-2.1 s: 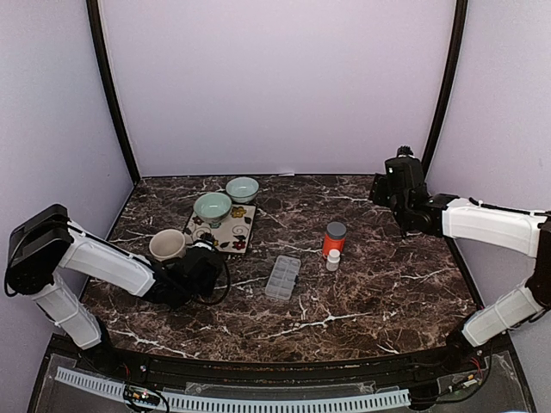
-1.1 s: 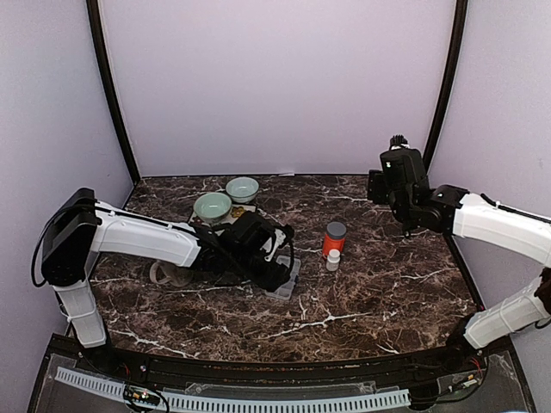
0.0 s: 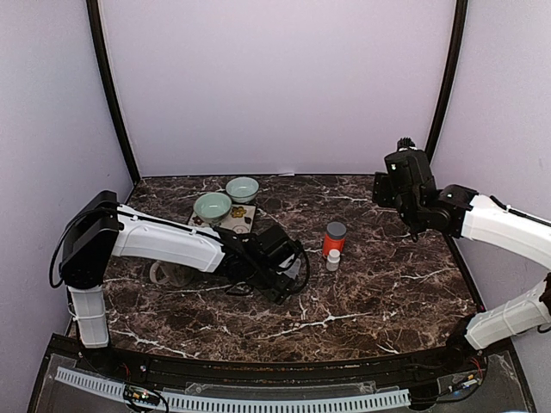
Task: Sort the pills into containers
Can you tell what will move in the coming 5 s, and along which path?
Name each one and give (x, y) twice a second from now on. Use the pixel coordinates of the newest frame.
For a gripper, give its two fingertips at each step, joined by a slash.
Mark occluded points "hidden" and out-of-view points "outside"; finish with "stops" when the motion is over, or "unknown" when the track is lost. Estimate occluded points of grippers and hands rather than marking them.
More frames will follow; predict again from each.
clear plastic pill organizer: (285, 276) (287, 276) (287, 276) (287, 276) (286, 274) (285, 273) (280, 254) (270, 213) (267, 208) (272, 206) (274, 204)
robot's left gripper: (270, 277)/(290, 292) (273, 277)/(293, 292) (272, 278)/(293, 293) (271, 278)/(296, 297) (270, 284)/(292, 300) (271, 281)/(290, 294) (261, 258)/(282, 268) (255, 233)/(277, 241) (249, 223)/(271, 230) (255, 224)/(275, 230) (256, 221)/(277, 228)
robot's right gripper: (381, 179)/(410, 183) (380, 180)/(410, 183) (381, 180)/(410, 183) (381, 180)/(410, 183) (380, 181)/(410, 184) (376, 182)/(405, 184) (360, 171)/(387, 173) (324, 175)/(346, 179) (302, 182)/(319, 190) (288, 197)/(301, 207) (281, 201)/(293, 212)

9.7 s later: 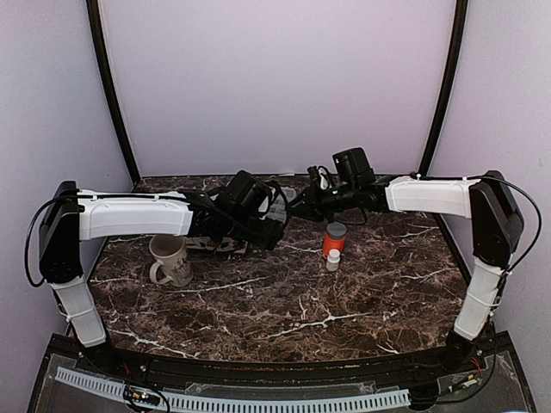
clear plastic pill organizer: (277, 209) (279, 210) (279, 213) (278, 218) (277, 220) (274, 220) (272, 219) (272, 225) (272, 230) stops
robot's left gripper: (259, 224)/(280, 233) (257, 223)/(278, 233) (254, 226)/(279, 237) (251, 230)/(278, 240) (247, 233)/(276, 240) (250, 233)/(281, 240) (251, 224)/(284, 233) (250, 232)/(281, 242) (251, 241)/(281, 252) (252, 244)/(278, 252) (251, 247)/(274, 254)
robot's right gripper: (287, 210)/(290, 212) (287, 210)/(290, 213) (286, 213)/(289, 215) (287, 219)/(289, 222) (287, 221)/(290, 224) (282, 219)/(285, 221) (281, 221)/(284, 223) (281, 225)/(284, 228) (282, 234)/(285, 236) (282, 235)/(285, 238) (282, 237)/(287, 240)

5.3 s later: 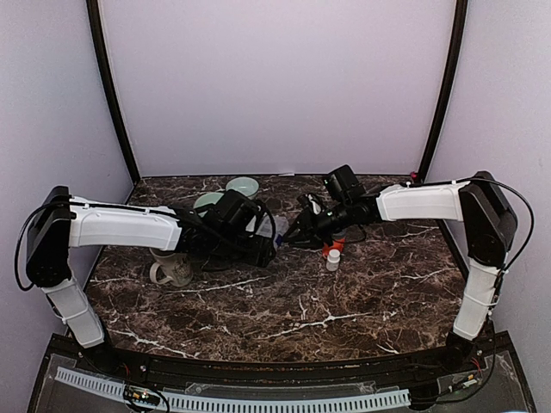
clear plastic pill organizer: (269, 233) (267, 234) (266, 235) (264, 236) (262, 241) (264, 248) (265, 256) (267, 266) (269, 275) stops
robot's left gripper: (251, 248)/(274, 254) (249, 250)/(272, 256) (249, 251)/(272, 257) (248, 251)/(270, 256) (246, 255)/(268, 260) (250, 255)/(272, 261) (250, 260)/(272, 265) (253, 273)/(275, 279) (260, 276)/(281, 281) (257, 275)/(281, 281) (254, 273)/(280, 279)
robot's right gripper: (283, 240)/(289, 244) (283, 239)/(289, 243) (281, 236)/(286, 240) (279, 235)/(284, 239) (278, 239)/(283, 243) (281, 252)/(287, 255) (281, 257)/(287, 260) (277, 257)/(284, 260) (273, 254)/(280, 256) (268, 258)/(274, 260) (266, 264)/(272, 265)

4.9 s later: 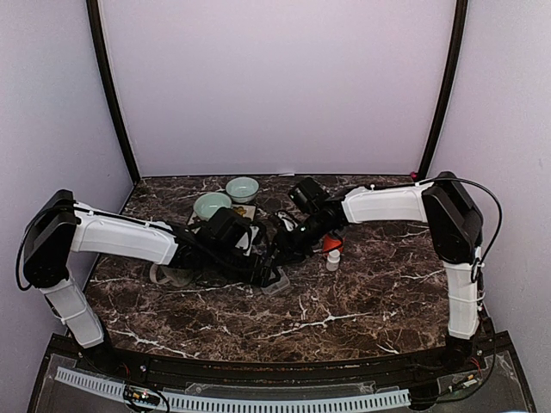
clear plastic pill organizer: (268, 277) (267, 277) (266, 277) (261, 277) (258, 277) (257, 275) (255, 274) (254, 274) stops
robot's left gripper: (255, 273)/(280, 279) (254, 275)/(280, 280) (250, 277)/(275, 283) (246, 275)/(270, 281) (242, 274)/(265, 279) (242, 274)/(268, 281) (242, 279)/(267, 288) (239, 277)/(261, 286) (237, 278)/(256, 286) (235, 275)/(254, 282) (225, 268)/(246, 274)
robot's right gripper: (266, 263)/(272, 265) (263, 265)/(269, 266) (261, 267)/(267, 268) (263, 274)/(269, 274) (264, 279)/(270, 280) (261, 276)/(267, 277) (255, 271)/(261, 272) (255, 273)/(261, 274) (256, 277)/(262, 277) stops

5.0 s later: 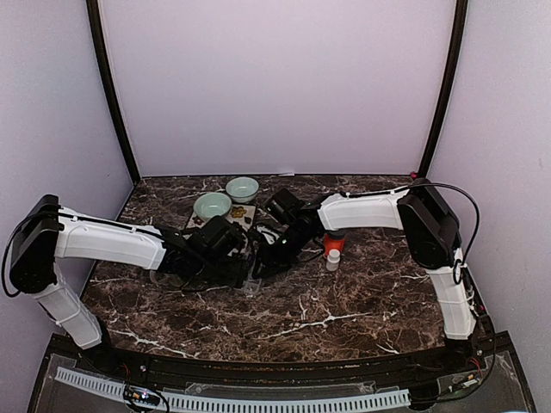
clear plastic pill organizer: (251, 273) (249, 273) (247, 273) (248, 272) (249, 272) (250, 271) (255, 273) (265, 277) (265, 279) (264, 279) (264, 270)
robot's left gripper: (225, 268)/(246, 274) (216, 268)/(238, 274) (211, 270)/(233, 277) (212, 272)/(233, 278) (219, 276)/(237, 283) (230, 272)/(242, 279) (236, 270)/(238, 271) (248, 270)/(249, 272) (254, 271)/(255, 272) (246, 263)/(253, 270) (230, 246)/(246, 256)
robot's right gripper: (255, 278)/(261, 278) (255, 278)/(261, 278) (258, 280)/(265, 279) (264, 281)/(271, 279) (278, 265)/(290, 259) (273, 254)/(284, 245) (269, 255)/(279, 244) (276, 254)/(285, 243) (275, 261)/(283, 251) (280, 262)/(280, 262) (283, 257)/(283, 256)

